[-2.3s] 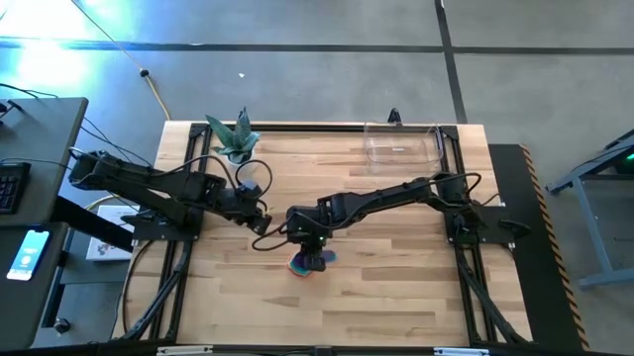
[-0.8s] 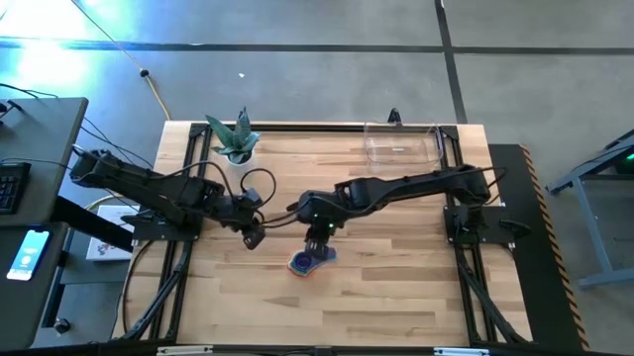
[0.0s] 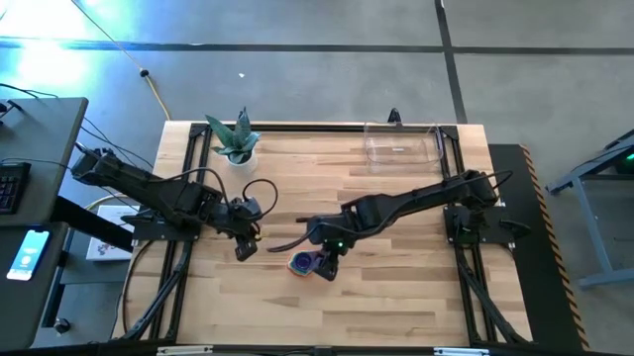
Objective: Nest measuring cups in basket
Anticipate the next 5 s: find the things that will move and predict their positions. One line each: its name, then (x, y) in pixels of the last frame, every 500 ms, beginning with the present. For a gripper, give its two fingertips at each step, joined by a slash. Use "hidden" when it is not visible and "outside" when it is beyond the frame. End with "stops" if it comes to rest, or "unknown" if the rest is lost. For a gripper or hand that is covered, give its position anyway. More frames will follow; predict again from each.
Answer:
purple measuring cup: (312, 258) (312, 258) (312, 258) (312, 258) (317, 266) (323, 284) stops
coral measuring cup: (307, 263) (307, 263) (307, 263) (307, 263) (302, 260) (299, 258) (297, 257) (295, 258) (293, 257) (293, 250) (306, 250)
robot's right gripper: (317, 265)/(323, 251) (317, 254)/(319, 236) (319, 265)/(316, 247) (319, 265)/(316, 247) (318, 269)/(315, 252) (318, 269)/(314, 251) (308, 266)/(306, 248) (304, 263)/(304, 252) (302, 261)/(302, 255) (301, 252)/(304, 248) (313, 248)/(316, 244)

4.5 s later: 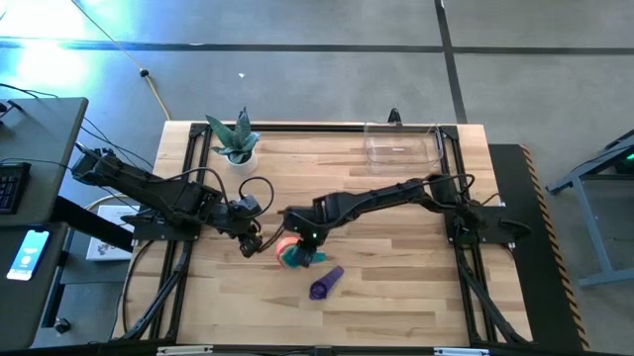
purple measuring cup: (325, 283) (325, 283) (325, 283) (325, 283) (325, 283) (325, 283) (325, 283) (325, 283) (324, 285) (322, 284) (316, 267)
teal measuring cup: (298, 256) (312, 253) (311, 252) (310, 249) hidden hidden (310, 248) (310, 248) (310, 248) (310, 248) hidden
coral measuring cup: (293, 250) (306, 250) (307, 251) (307, 250) hidden hidden (307, 249) (307, 249) (307, 249) (307, 249) hidden
robot's right gripper: (301, 252)/(304, 248) (313, 248)/(316, 244) (311, 246)/(316, 241) (311, 241)/(316, 235) (313, 266)/(314, 257) (310, 281)/(305, 271) (311, 291)/(306, 282) (314, 291)/(309, 282) (313, 286)/(312, 285) (313, 284)/(313, 284) (307, 254)/(307, 254)

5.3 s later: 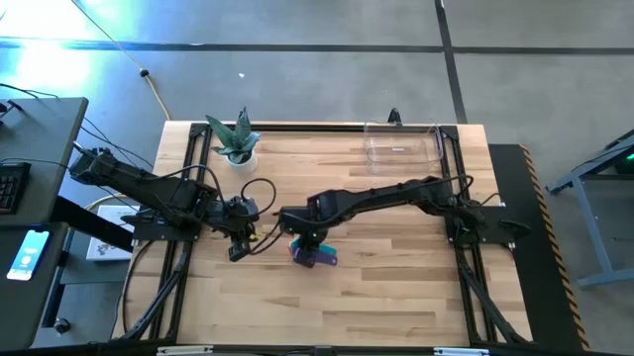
robot's right gripper: (305, 244)/(305, 244) (303, 237)/(303, 237) (302, 241)/(303, 239) (305, 244)/(306, 239) (327, 252)/(328, 247) (334, 251)/(335, 246) (337, 247)/(336, 241) (346, 244)/(346, 238) (333, 247)/(332, 242) (323, 252)/(323, 235) (320, 259)/(321, 241)

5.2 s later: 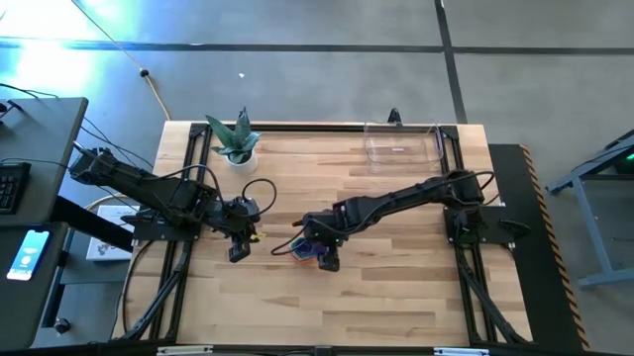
purple measuring cup: (313, 248) (313, 248) (312, 246) (311, 245) (310, 244) (310, 243) (309, 238) (308, 229) (306, 224) (303, 220) (300, 216)
teal measuring cup: (311, 248) (311, 248) (310, 246) (309, 245) (309, 244) (309, 244) (308, 239) (307, 230) (305, 225) (302, 221) (299, 217)
coral measuring cup: (308, 251) (309, 251) (308, 249) (307, 248) (307, 247) (307, 247) (306, 242) (305, 233) (303, 228) (301, 225) (299, 221)
robot's right gripper: (319, 260)/(320, 242) (318, 259)/(320, 241) (319, 255)/(320, 246) (319, 254)/(320, 247) (321, 256)/(323, 249) (320, 256)/(323, 248) (320, 255)/(322, 247) (318, 245)/(321, 238) (317, 239)/(320, 232) (310, 234)/(313, 228) (307, 233)/(311, 227)

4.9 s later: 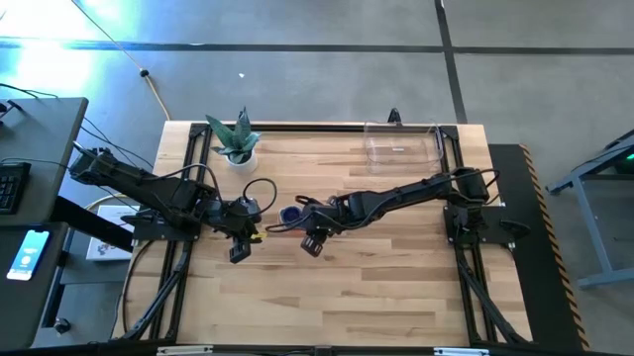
purple measuring cup: (300, 217) (301, 216) (304, 221) (305, 227) (292, 227) (292, 227) (292, 227) (292, 227) (292, 227) (292, 227) (285, 230)
teal measuring cup: (299, 218) (300, 217) (303, 222) (307, 226) (312, 233) (312, 233) (312, 232) (313, 231) (313, 229) (312, 227) (301, 218)
coral measuring cup: (299, 222) (300, 221) (303, 225) (308, 224) (317, 215) (318, 215) (318, 214) (319, 214) (319, 214) (318, 216) (310, 211)
robot's right gripper: (307, 233)/(311, 227) (308, 231)/(312, 225) (312, 237)/(316, 231) (314, 242)/(317, 238) (316, 240)/(319, 236) (315, 239)/(320, 235) (313, 244)/(322, 238) (309, 244)/(319, 238) (311, 240)/(319, 235) (310, 244)/(312, 242) (301, 238)/(303, 236)

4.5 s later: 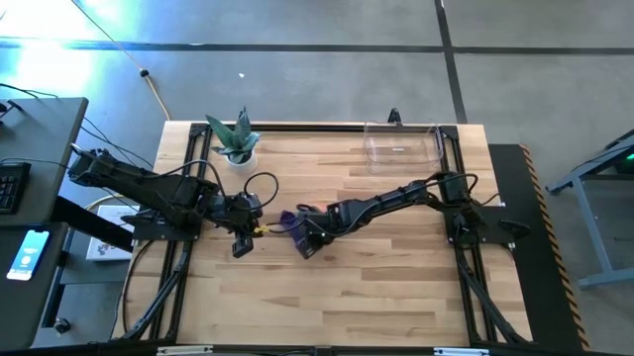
teal measuring cup: (312, 227) (301, 218) (302, 216) (304, 214) (305, 212) (306, 209) stops
coral measuring cup: (318, 216) (310, 211) stops
robot's right gripper: (310, 244)/(312, 242) (301, 238)/(303, 236) (304, 215)/(305, 214) (312, 219)/(312, 218) (314, 226)/(314, 225) (315, 224)/(316, 223) (316, 224)/(317, 223) (316, 222)/(319, 220) (320, 214)/(323, 211) (324, 202)/(330, 196) (307, 213)/(317, 207)

